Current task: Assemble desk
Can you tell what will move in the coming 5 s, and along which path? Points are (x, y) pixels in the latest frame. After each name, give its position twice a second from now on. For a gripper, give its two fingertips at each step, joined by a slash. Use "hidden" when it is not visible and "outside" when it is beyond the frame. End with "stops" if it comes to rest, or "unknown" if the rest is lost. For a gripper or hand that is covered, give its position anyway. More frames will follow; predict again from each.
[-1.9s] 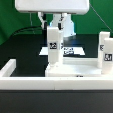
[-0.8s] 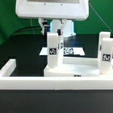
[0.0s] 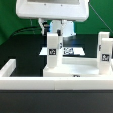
gripper: (47, 35)/(57, 36) (46, 35)/(56, 36) (46, 35)/(56, 36) (47, 35)/(57, 36) (46, 35)/(56, 36) (46, 36)/(56, 37) (39, 33)/(61, 34) (39, 27)/(62, 27) (40, 27)/(63, 27) (44, 29)/(67, 28) (44, 35)/(66, 33)

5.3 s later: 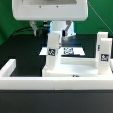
white desk leg: (53, 52) (53, 52) (52, 52) (51, 52) (52, 52) (54, 52) (55, 52) stops
white desk top with attached legs: (77, 66) (77, 66) (77, 66) (77, 66) (78, 65) (79, 65) stops
gripper: (40, 35)/(63, 36) (39, 36)/(62, 37) (42, 37)/(59, 38) (46, 38)/(56, 38) (48, 38)/(56, 39) (51, 38)/(55, 40) (46, 38)/(58, 41) (42, 39)/(62, 41) (45, 43)/(67, 43) (44, 43)/(65, 42) (50, 43)/(59, 42)

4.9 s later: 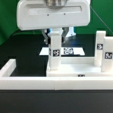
white desk leg: (55, 53) (54, 53) (54, 53) (54, 53) (55, 53) (55, 53) (55, 53) (54, 53) (51, 53) (52, 54) (51, 54)
white desk top with attached legs: (79, 65) (79, 65) (79, 65) (80, 66) (80, 66) (80, 66) (80, 66) (80, 66) (76, 66) stops
gripper: (48, 43)/(60, 42) (48, 43)/(58, 43) (49, 43)/(57, 44) (51, 42)/(56, 44) (47, 41)/(59, 45) (45, 42)/(65, 44) (42, 43)/(64, 43) (42, 45)/(62, 43) (44, 45)/(56, 44) (46, 45)/(56, 45) (47, 45)/(56, 46)

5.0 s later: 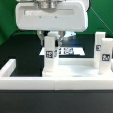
gripper: (47, 45)/(56, 46) (47, 45)/(54, 47) (50, 46)/(51, 47) (51, 44)/(55, 48) (48, 45)/(60, 48) (41, 46)/(61, 48) (40, 47)/(62, 47) (44, 48)/(58, 47) (45, 48)/(55, 48) (45, 47)/(53, 48) (47, 47)/(52, 49)

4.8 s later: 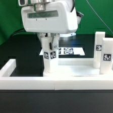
white desk leg: (49, 55) (52, 55) (52, 55) (52, 55) (52, 55) (52, 55) (52, 55) (53, 56) (54, 56) (55, 56) (55, 57)
white desk top with attached legs: (77, 66) (80, 66) (81, 67) stops
gripper: (46, 47)/(52, 48) (50, 47)/(51, 49) (54, 47)/(49, 50) (54, 46)/(49, 50) (51, 46)/(55, 49) (46, 46)/(61, 48) (43, 47)/(62, 47) (47, 47)/(56, 47) (48, 47)/(54, 48) (50, 47)/(52, 48) (52, 47)/(50, 49)

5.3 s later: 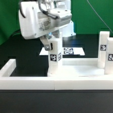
white desk leg: (55, 57) (57, 58) (57, 58) (57, 58) (57, 58) (58, 58) (59, 58) (60, 58) (59, 57) (58, 57) (57, 57)
white desk top with attached legs: (82, 66) (82, 67) (82, 67) (82, 67) (82, 67) (82, 67) (84, 66) (85, 66) (84, 66) (83, 65) (83, 64)
gripper: (55, 47)/(50, 49) (58, 46)/(48, 51) (55, 45)/(51, 51) (50, 44)/(58, 49) (48, 48)/(66, 50) (49, 49)/(69, 50) (54, 49)/(63, 50) (56, 48)/(63, 51) (58, 48)/(61, 51) (59, 48)/(57, 51) (59, 47)/(54, 50)

